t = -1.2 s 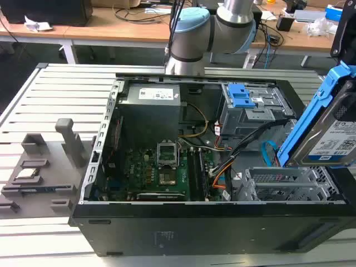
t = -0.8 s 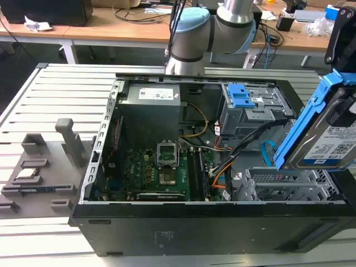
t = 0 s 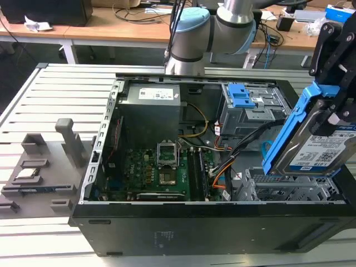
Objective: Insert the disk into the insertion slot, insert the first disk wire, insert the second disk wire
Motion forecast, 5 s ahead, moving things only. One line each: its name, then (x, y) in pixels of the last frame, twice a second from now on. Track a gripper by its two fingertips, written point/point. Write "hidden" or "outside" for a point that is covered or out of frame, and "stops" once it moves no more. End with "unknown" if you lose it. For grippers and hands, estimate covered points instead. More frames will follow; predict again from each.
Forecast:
hard disk in blue caddy: (325, 132) (320, 136) (315, 139) (310, 142) (305, 145) (302, 147) (301, 148) (299, 151) (296, 155) (294, 158) (292, 162)
black robot gripper: (320, 133)/(318, 123) (314, 137)/(312, 127) (308, 141)/(307, 131) (303, 144)/(301, 135) (297, 148)/(295, 139) (294, 150)/(293, 141) (293, 152)/(291, 143) (291, 155)/(290, 146) (289, 159)/(288, 149) (287, 162)/(285, 153) (285, 166)/(283, 156)

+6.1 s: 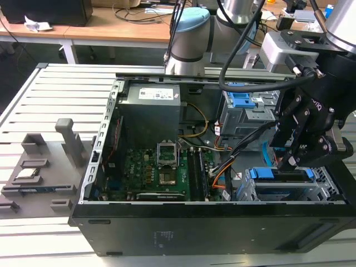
black robot gripper: (284, 169)/(276, 146) (283, 166)/(277, 147) (282, 164)/(277, 149) (280, 162)/(277, 150) (279, 160)/(277, 151) (283, 161)/(281, 153) (291, 162)/(289, 155) (298, 156)/(295, 149) (299, 151)/(296, 143) (295, 147)/(292, 140) (293, 149)/(291, 141)

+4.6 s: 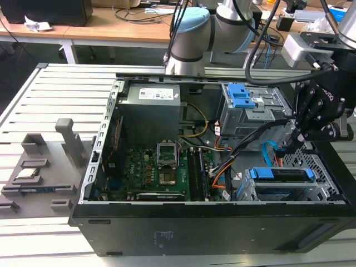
multicolored disk power wire: (280, 159) (280, 159) (280, 159) (280, 159) (280, 159) (280, 159) (280, 159) (280, 159) (282, 160) (284, 160) (287, 161)
black robot gripper: (294, 147)/(291, 140) (293, 149)/(291, 141) (293, 151)/(290, 143) (292, 153)/(289, 144) (292, 154)/(289, 145) (291, 154)/(288, 146) (290, 153)/(288, 147) (289, 153)/(289, 149) (292, 158)/(291, 154) (294, 163)/(293, 159) (297, 169)/(295, 165)

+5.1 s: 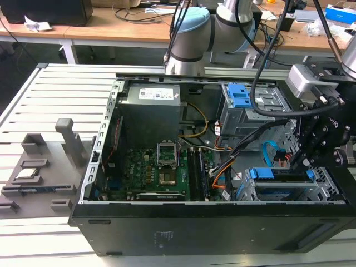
black robot gripper: (297, 170)/(296, 166) (297, 170)/(295, 166) (295, 171)/(294, 167) (295, 171)/(294, 167) (295, 173)/(294, 169) (301, 166)/(300, 162) (311, 151)/(310, 147) (311, 151)/(310, 147) (306, 151)/(305, 146) (293, 155)/(290, 145) (285, 157)/(281, 147)

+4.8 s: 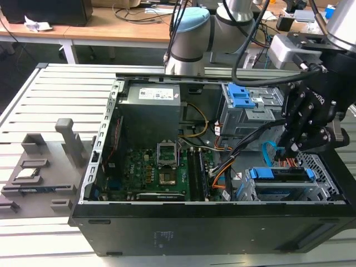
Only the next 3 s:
black robot gripper: (288, 156)/(284, 146) (282, 159)/(278, 148) (279, 159)/(276, 150) (278, 158)/(276, 153) (278, 161)/(276, 156) (279, 165)/(278, 160) (283, 167)/(282, 162)

